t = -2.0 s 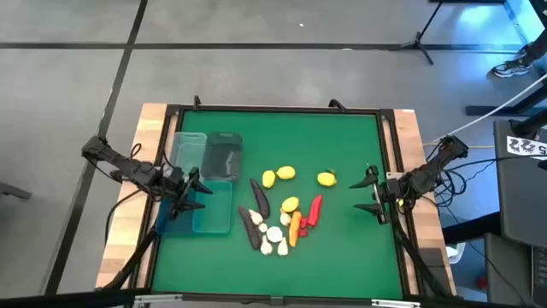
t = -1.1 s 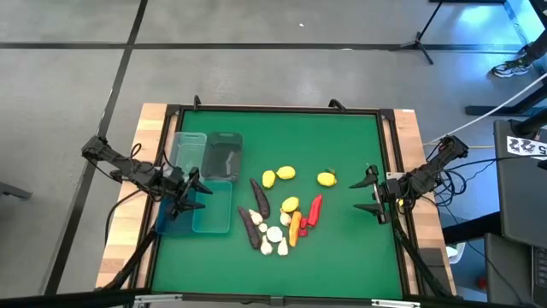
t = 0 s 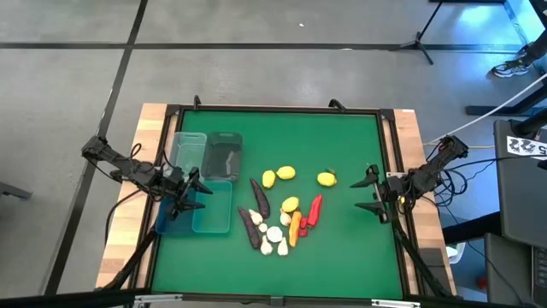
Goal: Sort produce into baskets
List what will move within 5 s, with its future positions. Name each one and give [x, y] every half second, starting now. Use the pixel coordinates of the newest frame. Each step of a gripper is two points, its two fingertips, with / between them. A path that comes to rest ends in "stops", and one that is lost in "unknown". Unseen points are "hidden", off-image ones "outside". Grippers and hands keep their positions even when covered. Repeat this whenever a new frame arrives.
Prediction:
robot's left gripper: [212, 195]/[205, 207] [211, 172]/[207, 183] [204, 155]/[200, 165] [246, 153]/[250, 168] [262, 158]/[270, 167] [267, 170]/[276, 179] [263, 171]/[273, 178] [265, 174]/[275, 182] [266, 177]/[274, 184] [268, 178]/[275, 185] [243, 159]/[251, 167]
robot's right gripper: [356, 205]/[351, 188] [355, 199]/[352, 184] [354, 192]/[352, 177] [353, 182]/[354, 168] [353, 176]/[356, 163] stops

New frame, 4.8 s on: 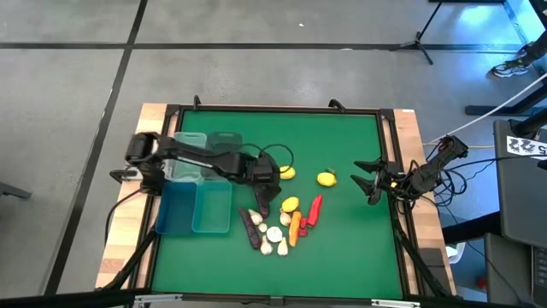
yellow lemon: hidden hidden hidden [177, 210] [176, 217] [174, 219] hidden hidden [170, 220] stops
robot's left gripper: [263, 172]/[269, 179] [217, 152]/[225, 159] [191, 189]/[200, 196] [174, 210]/[184, 216] [169, 223]/[179, 228] [165, 216]/[177, 222] [183, 213]/[193, 220] [245, 190]/[249, 203] [265, 175]/[260, 187] [263, 185]/[257, 193] [264, 187]/[257, 194]

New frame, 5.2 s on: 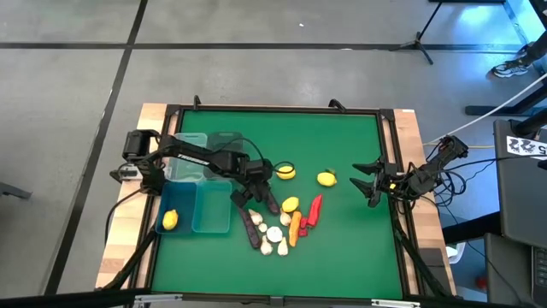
dark purple eggplant: [267, 197] [268, 197] [269, 197] [251, 163] [232, 128] [194, 130] [187, 147] [186, 151] [184, 156] [183, 160] [182, 161]
robot's left gripper: [267, 186]/[260, 194] [267, 191]/[260, 199] [265, 192]/[262, 197] [274, 161]/[276, 168] [226, 134]/[233, 138] [192, 141]/[200, 141] [186, 154]/[194, 153] [190, 158]/[198, 158] [196, 157]/[204, 158] [197, 155]/[210, 157] [250, 172]/[250, 187]

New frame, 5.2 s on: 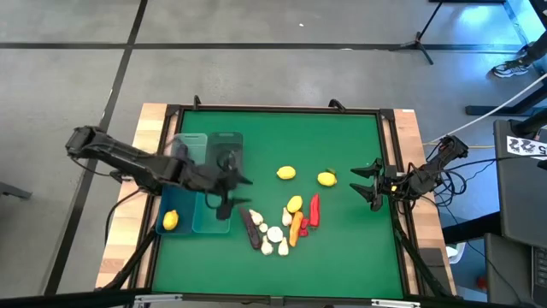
dark purple eggplant: [250, 228] [250, 228] [250, 228] [250, 228] [250, 228] [252, 228] [254, 229] [260, 205] [240, 155] [203, 131] [192, 133]
robot's left gripper: [253, 186]/[252, 202] [261, 214]/[253, 227] [255, 227]/[244, 237] [256, 232]/[245, 240] [259, 233]/[247, 242] [258, 234]/[249, 240] [262, 233]/[255, 238] [279, 208]/[275, 216] [240, 138]/[248, 145] [200, 118]/[210, 121] [188, 124]/[198, 126]

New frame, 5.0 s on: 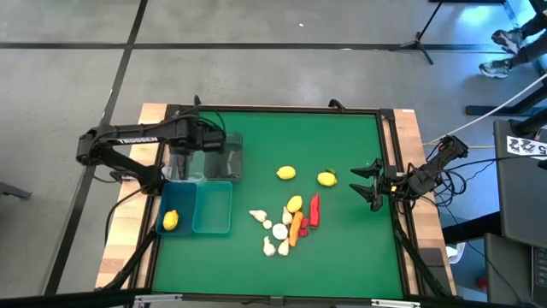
dark purple eggplant: [191, 133] [192, 149] [192, 157] stops
robot's left gripper: [187, 125]/[197, 126] [191, 138]/[200, 138] [189, 151]/[198, 150] [191, 151]/[200, 151] [195, 150]/[206, 152] [209, 140]/[219, 146] [251, 161]/[254, 173] [263, 193]/[262, 205] [265, 212]/[261, 223] [266, 210]/[262, 221] [263, 215]/[259, 226]

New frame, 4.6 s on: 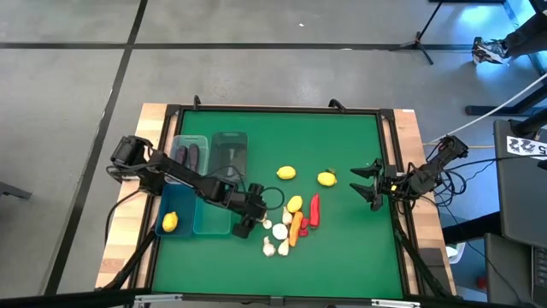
white garlic bulb: [258, 216] [258, 216] [258, 216] hidden hidden hidden hidden hidden hidden hidden [218, 194]
robot's left gripper: [265, 211]/[261, 222] [263, 215]/[259, 225] [263, 215]/[259, 225] [265, 212]/[263, 220] [259, 197]/[258, 205] [230, 195]/[232, 203] [220, 194]/[225, 201] [216, 193]/[221, 200] [215, 189]/[224, 199] [275, 177]/[279, 191] [305, 174]/[311, 186]

